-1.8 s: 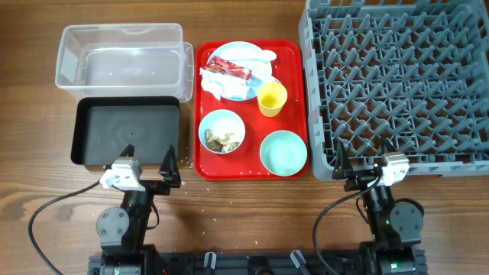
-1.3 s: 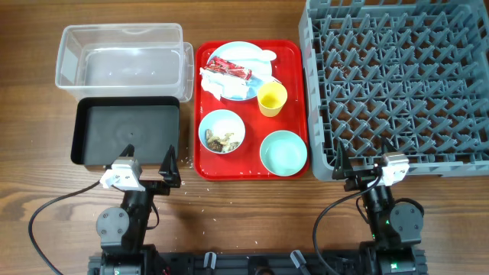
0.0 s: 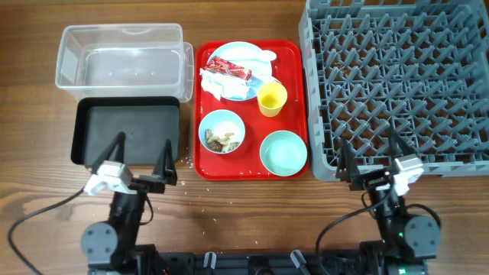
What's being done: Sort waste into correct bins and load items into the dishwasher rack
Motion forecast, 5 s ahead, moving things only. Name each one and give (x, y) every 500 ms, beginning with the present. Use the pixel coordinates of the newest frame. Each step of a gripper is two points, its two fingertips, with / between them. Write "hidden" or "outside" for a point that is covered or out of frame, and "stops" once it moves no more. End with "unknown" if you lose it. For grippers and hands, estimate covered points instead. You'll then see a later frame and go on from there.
red wrapper: (229, 69) (229, 69) (229, 69) (231, 70) (231, 79) (231, 77) (196, 69) (161, 61) hidden (154, 60) (154, 60)
crumpled white napkin: (223, 84) (223, 84) (223, 84) (225, 86) (229, 90) (230, 89) (190, 84) (149, 79) (141, 78) stops
robot's left gripper: (120, 133)/(164, 139) (147, 38)/(190, 47) (220, 40)/(255, 46) (216, 74)/(240, 66) (220, 83)/(231, 80) (228, 76)/(228, 76) (171, 22)/(171, 22) (132, 56)/(159, 37) (183, 58)/(216, 47) (211, 121)/(238, 120) (242, 125)/(255, 128)
robot's right gripper: (343, 139)/(387, 128) (338, 103)/(383, 88) (311, 112)/(345, 100) (309, 116)/(341, 108) (309, 116)/(341, 108) (309, 116)/(341, 108) (309, 115)/(341, 108) (309, 115)/(341, 108) (311, 106)/(341, 103) (312, 108)/(342, 107) (312, 109)/(342, 108)

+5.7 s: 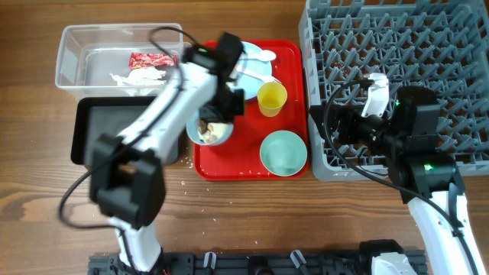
light blue bowl: (210, 125) (160, 121) (137, 118) (137, 106) (140, 105) (162, 101) (187, 110) (213, 120) (235, 128) stops
rice and food scraps: (212, 130) (153, 126) (125, 144) stops
yellow cup: (272, 99) (272, 99) (272, 99) (272, 99) (272, 99) (272, 99) (272, 99) (272, 99) (272, 97) (268, 83) (264, 69)
robot's left gripper: (231, 120)/(231, 120) (167, 108)/(167, 108) (130, 107)/(130, 107) (122, 92)/(122, 92) (123, 93)/(123, 93) (172, 85)/(172, 85) (251, 126)/(251, 126) (235, 115)/(257, 117) (248, 85)/(270, 85) (262, 93)/(262, 93) (253, 63)/(253, 63)
robot's right gripper: (312, 109)/(342, 108) (312, 109)/(342, 108) (310, 109)/(340, 109) (310, 109)/(340, 109) (310, 110)/(340, 110) (310, 110)/(340, 111) (310, 112)/(340, 113) (317, 108)/(342, 111) (328, 93)/(361, 99) (328, 96)/(361, 102) (284, 75)/(305, 65)

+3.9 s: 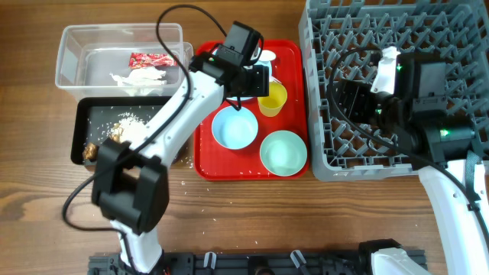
yellow cup: (272, 99) (268, 85) (264, 71) (264, 61) (273, 66) (277, 66) (338, 61) (353, 133) (340, 153) stops
robot's left gripper: (244, 82)/(268, 83) (261, 93)/(261, 93) (254, 63)/(254, 63) (261, 73)/(261, 73) (268, 77)/(268, 77) (268, 77)/(269, 74) (265, 81)/(270, 70) (190, 86)/(211, 79) (182, 86)/(210, 77) (135, 65)/(174, 49) (89, 90)/(125, 66)
robot's right gripper: (328, 91)/(361, 97) (328, 96)/(361, 102) (289, 80)/(315, 75) (278, 72)/(289, 52) (277, 76)/(282, 59) (277, 77)/(281, 67) (341, 67)/(352, 69) (351, 133)/(373, 143) (337, 135)/(366, 146) (270, 88)/(296, 88) (250, 120)/(253, 120)

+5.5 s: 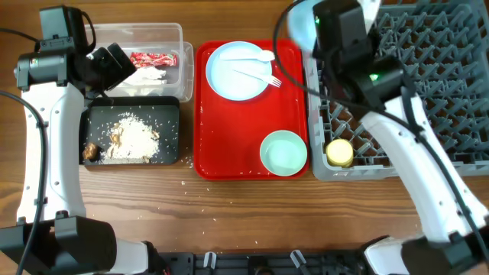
light blue bowl: (309, 24) (345, 13) (336, 30) (328, 42) stops
mint green bowl: (283, 153) (283, 153) (283, 153) (283, 153) (281, 153) (279, 153) (276, 111) (356, 66) (364, 64) (347, 79) (335, 95)
robot's right gripper: (349, 24)/(349, 24) (364, 7)/(365, 7) (320, 29)/(337, 24) (282, 53)/(310, 43) (281, 162)/(301, 163) (294, 163)/(304, 164) (288, 124)/(288, 124) (389, 67)/(389, 67) (371, 65)/(371, 65) (347, 73)/(358, 69) (313, 70)/(345, 61)

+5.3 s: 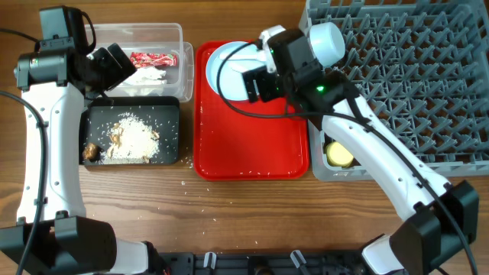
pale pink plastic fork: (256, 75) (256, 75) (257, 75) (258, 76) (261, 74) (295, 43) (377, 94) (371, 118) stops
robot's right gripper: (241, 79)/(278, 64) (222, 46)/(262, 39) (233, 68)/(256, 57) (254, 79)/(266, 71) (253, 87)/(255, 86) (336, 34)/(339, 35) (375, 100)/(378, 100) (366, 83)/(386, 84) (247, 45)/(269, 42) (239, 59)/(252, 71) (244, 52)/(249, 58)

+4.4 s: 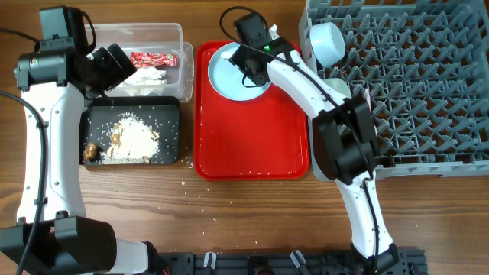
white plastic spoon: (250, 56) (249, 56) (248, 56) (248, 52) (245, 53) (290, 59) (362, 87) (364, 137) (364, 137) (364, 137) hidden
light blue plate: (241, 71) (241, 70) (242, 70) (244, 70) (246, 70) (247, 70) (247, 70) (247, 70) (247, 70) (245, 73) (238, 88)
robot's right gripper: (238, 59)/(252, 72) (242, 50)/(251, 59) (244, 55)/(248, 58) (247, 44)/(259, 53) (249, 46)/(251, 47) (247, 53)/(248, 53) (378, 76)/(379, 76) (372, 106)/(392, 104) (258, 54)/(279, 57) (255, 96)/(270, 102) (269, 94)/(269, 94)

